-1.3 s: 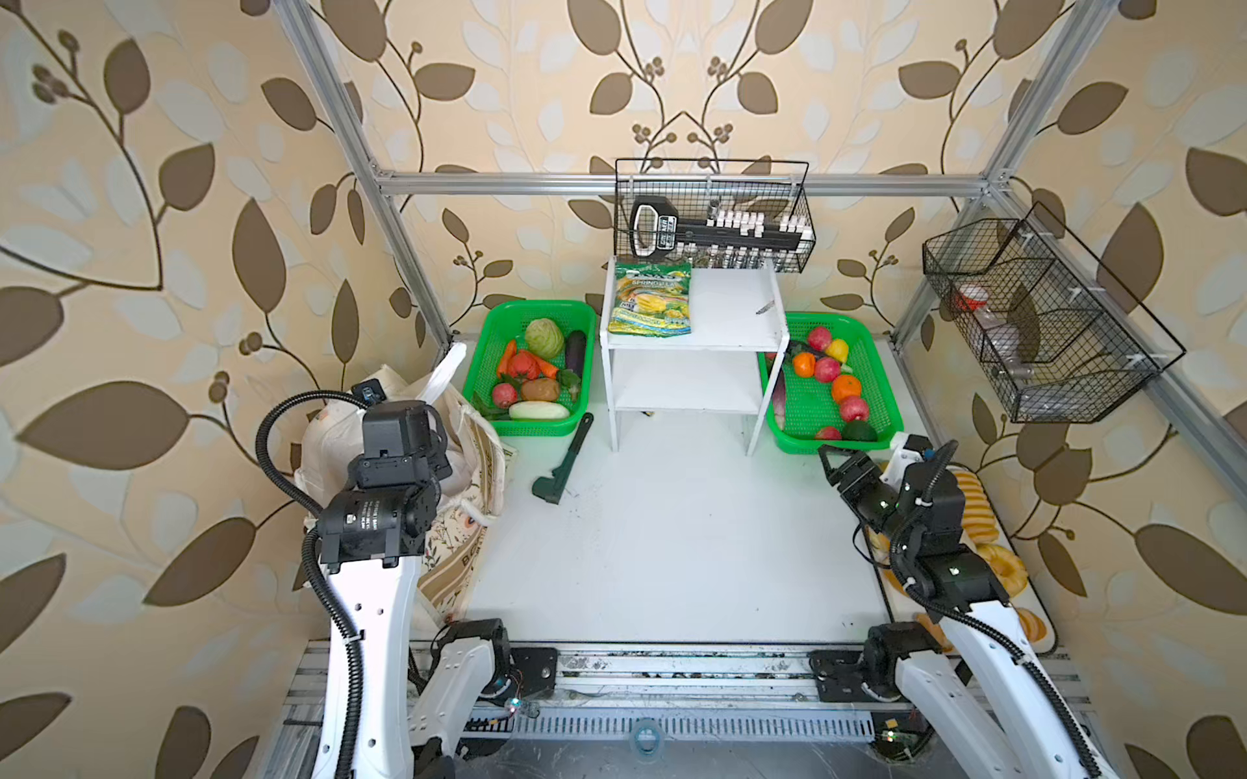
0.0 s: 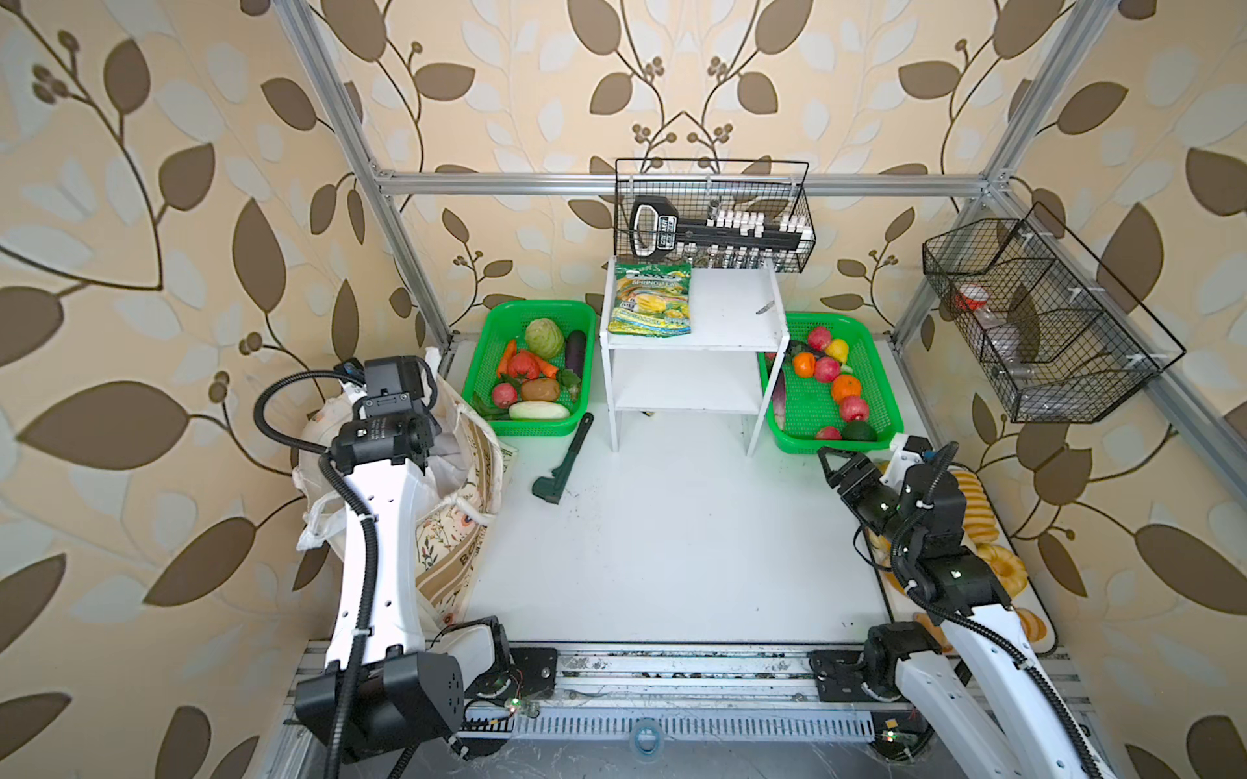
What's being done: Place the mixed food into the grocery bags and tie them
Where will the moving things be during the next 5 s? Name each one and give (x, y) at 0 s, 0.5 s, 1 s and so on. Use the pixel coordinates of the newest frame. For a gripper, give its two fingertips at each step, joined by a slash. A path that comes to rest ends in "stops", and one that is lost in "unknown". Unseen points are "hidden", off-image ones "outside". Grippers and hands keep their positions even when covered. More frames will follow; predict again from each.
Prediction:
white plastic bag: (409, 454) (405, 458) (402, 461) (399, 464) (399, 464) (399, 464) (399, 464) (397, 464) (386, 464) stops
cream floral tote bag: (405, 493) (405, 492) (404, 491) (403, 491) (403, 491) (399, 491) (396, 490) (392, 488) (382, 485) stops
robot's left gripper: (378, 443)/(403, 428) (410, 483)/(433, 465) (348, 481)/(380, 451) (406, 494)/(432, 470) (418, 490)/(447, 464) (470, 395)/(513, 375) (596, 475)/(642, 493) (511, 456)/(561, 457) (484, 450)/(532, 442) (491, 459)/(538, 453) (485, 461)/(531, 452)
robot's right gripper: (822, 450)/(839, 472) (822, 451)/(839, 472) (820, 451)/(838, 472) (823, 451)/(840, 472) (822, 451)/(840, 472) (830, 447)/(853, 465) (834, 451)/(873, 459) (826, 463)/(868, 467) (820, 455)/(862, 455) (809, 465)/(849, 462) (817, 451)/(868, 454)

